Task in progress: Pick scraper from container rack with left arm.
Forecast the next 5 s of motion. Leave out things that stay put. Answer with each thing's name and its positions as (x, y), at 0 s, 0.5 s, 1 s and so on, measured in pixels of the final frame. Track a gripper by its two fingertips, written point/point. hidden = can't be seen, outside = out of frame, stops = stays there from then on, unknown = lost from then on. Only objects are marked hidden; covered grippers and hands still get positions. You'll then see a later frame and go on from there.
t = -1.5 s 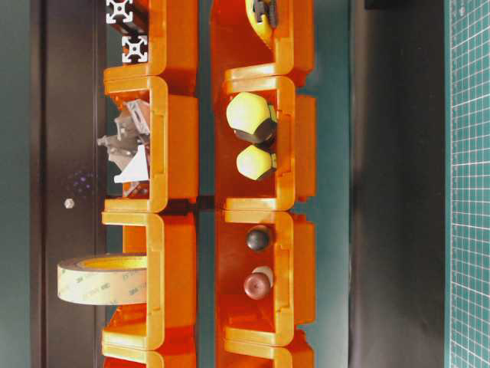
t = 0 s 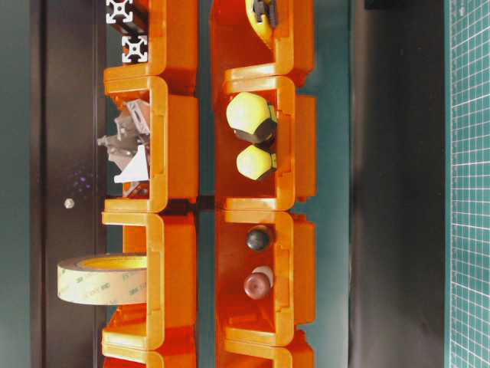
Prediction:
wooden-handled metal scraper: hidden hidden hidden hidden hidden hidden hidden (210, 341) (204, 285) (353, 212) (390, 211)
black robot gripper: outside outside outside outside outside outside outside outside (101, 346)/(167, 353) (281, 238)/(330, 254) (324, 229)/(373, 250)

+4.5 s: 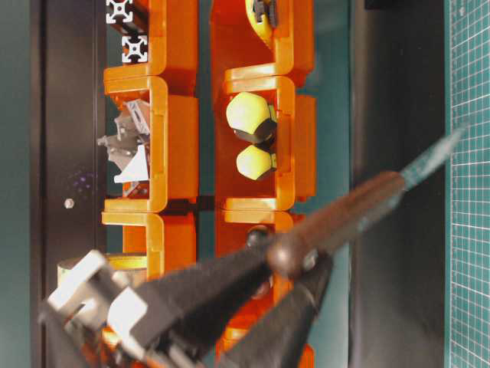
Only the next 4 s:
wooden-handled metal scraper: (352, 212) (390, 211) (426, 234) (448, 202) (470, 171) (488, 146) stops
black robot gripper: (280, 238)/(329, 255) (324, 229)/(372, 250) (356, 236)/(442, 276) outside outside outside outside outside outside

